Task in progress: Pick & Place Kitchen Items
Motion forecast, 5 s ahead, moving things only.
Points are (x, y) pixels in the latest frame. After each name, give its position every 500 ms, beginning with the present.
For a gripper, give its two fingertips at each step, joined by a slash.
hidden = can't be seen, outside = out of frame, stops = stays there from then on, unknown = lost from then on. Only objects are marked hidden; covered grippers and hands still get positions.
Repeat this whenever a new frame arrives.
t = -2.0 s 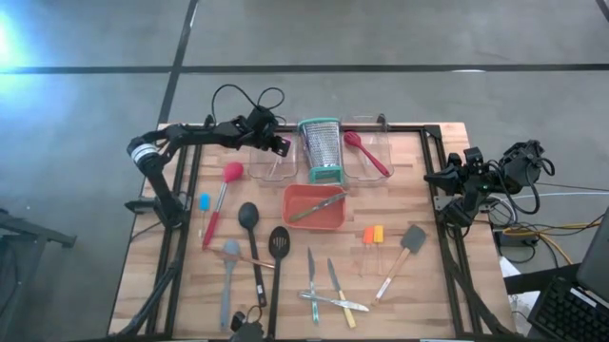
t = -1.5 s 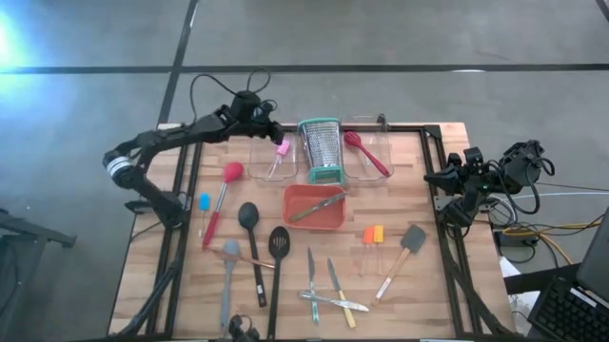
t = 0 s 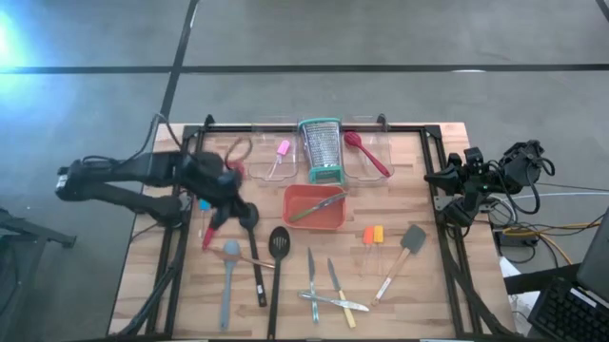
copper table knife: (240, 257) (240, 257) (240, 257) (240, 257) (240, 257) (240, 257) (240, 256) (240, 255) (237, 252) (253, 246) (282, 235)
robot's left gripper: (250, 214)/(249, 219) (245, 251)/(243, 257) (245, 259)/(243, 265) (245, 256)/(242, 262) (242, 256)/(240, 262) (247, 254)/(244, 263) (246, 254)/(243, 263) (246, 252)/(243, 259) (244, 254)/(243, 256) (253, 251)/(252, 254) (294, 237)/(293, 240)

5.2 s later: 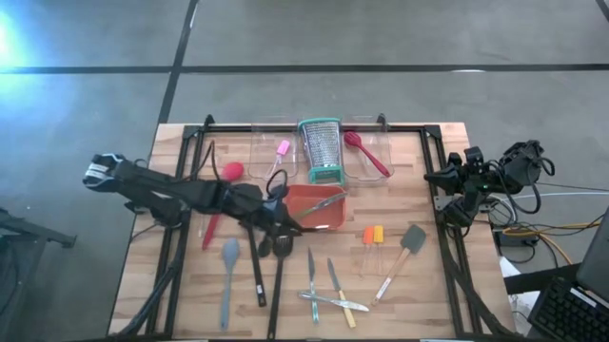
copper table knife: (294, 229) (307, 215) (312, 203) (315, 194) (314, 191) (316, 189) (324, 185) (349, 178) (364, 173) (357, 182) (335, 194)
robot's left gripper: (303, 230)/(303, 233) (324, 208)/(323, 211) (326, 194)/(325, 197) (325, 187)/(325, 191) (324, 186)/(323, 189) (323, 185)/(322, 189) (325, 181)/(323, 190) (319, 178)/(316, 194) (293, 167)/(294, 182) (288, 163)/(290, 178) (289, 162)/(290, 178)
robot's right gripper: (423, 178)/(423, 177) (415, 172)/(415, 172) (380, 179)/(382, 175) (346, 188)/(354, 173) (312, 190)/(321, 175) (304, 182)/(305, 178) (312, 174)/(313, 172) (337, 166)/(338, 164) (356, 166)/(357, 164) (339, 183)/(339, 181) (322, 194)/(322, 193)

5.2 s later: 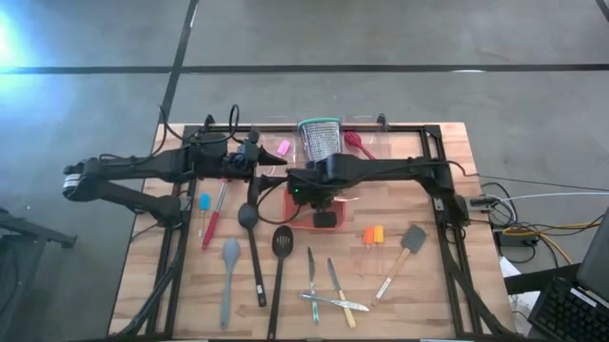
robot's left gripper: (289, 163)/(290, 178) (271, 145)/(275, 161) (251, 134)/(256, 150) (264, 139)/(269, 155) (266, 138)/(271, 154) (266, 138)/(271, 154) (266, 140)/(271, 155) (266, 141)/(271, 157) (269, 143)/(273, 158) (271, 154)/(273, 169) (265, 165)/(268, 179)
robot's right gripper: (314, 203)/(314, 201) (311, 204)/(311, 203) (316, 207)/(316, 206) (315, 211)/(315, 211) (314, 212)/(314, 212) (316, 216)/(315, 208) (317, 213)/(318, 205) (351, 218)/(353, 215) (370, 233)/(372, 231) (366, 244)/(366, 244) (379, 254)/(384, 252)

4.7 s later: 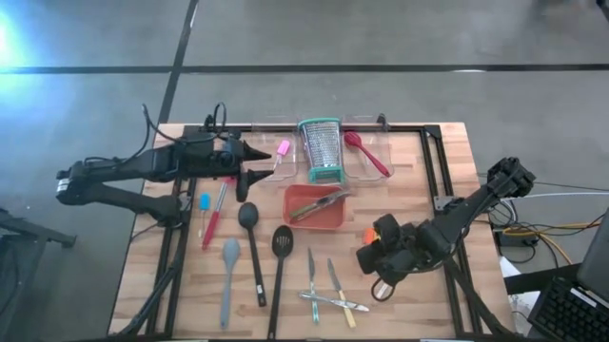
robot's right gripper: (370, 246)/(370, 246) (389, 266)/(397, 265) (393, 260)/(403, 259) (396, 261)/(405, 261) (400, 257)/(408, 257) (406, 259)/(411, 258) (410, 260)/(410, 260) (410, 259)/(410, 259) (414, 250)/(414, 250) (402, 256)/(408, 255) (401, 256)/(414, 256)

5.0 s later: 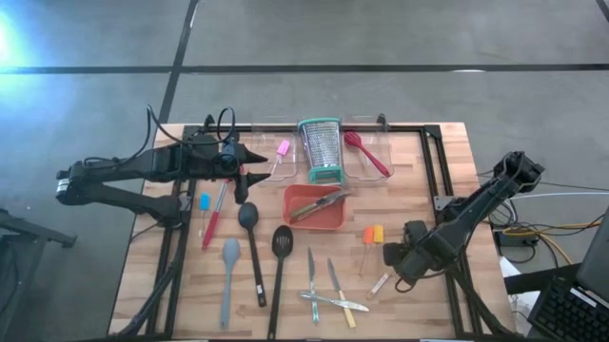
gray spatula with wooden handle: (401, 258) (401, 258) (401, 258) (401, 259) (407, 261) (411, 261) (416, 256) (394, 223) (379, 186) (360, 172) (343, 175)
robot's left gripper: (267, 160)/(270, 174) (268, 158)/(271, 172) (269, 158)/(272, 173) (269, 158)/(273, 173) (269, 159)/(273, 173) (269, 159)/(273, 173) (269, 159)/(273, 173) (277, 172)/(279, 185) (320, 189)/(316, 202) (337, 194)/(330, 205) (348, 191)/(340, 203)
robot's right gripper: (401, 256)/(414, 256) (397, 255)/(411, 256) (395, 257)/(408, 258) (398, 255)/(410, 257) (409, 257)/(411, 257) (412, 258)/(415, 258) (415, 252)/(417, 251) (391, 225)/(394, 224) (378, 184)/(380, 183) (357, 175)/(359, 174) (340, 180)/(342, 178)

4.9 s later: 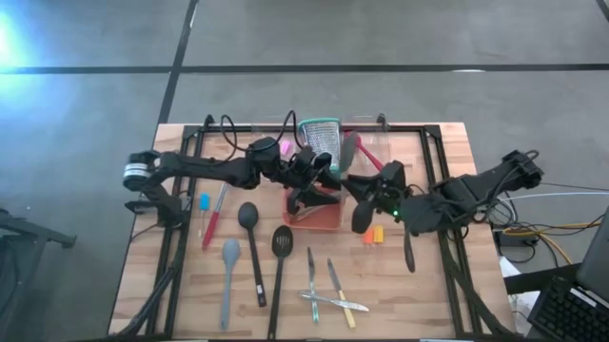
gray spatula with wooden handle: (344, 175) (337, 174) (329, 169) (310, 159) (267, 152) (264, 159) (268, 156) stops
robot's left gripper: (347, 190)/(339, 202) (345, 195)/(339, 203) (342, 196)/(339, 199) (315, 171)/(315, 174) (260, 163)/(262, 164) (261, 172)/(264, 173) (264, 165)/(267, 165) (264, 165)/(267, 166) (260, 164)/(270, 166) (266, 152)/(277, 154) (262, 122)/(272, 128)
robot's right gripper: (343, 179)/(345, 177) (336, 178)/(338, 176) (337, 177)/(338, 174) (369, 169)/(378, 159) (368, 166)/(378, 157) (367, 175)/(377, 165) (367, 176)/(376, 166) (367, 176)/(376, 166) (367, 176)/(377, 166) (368, 176)/(378, 166) (373, 173)/(382, 162)

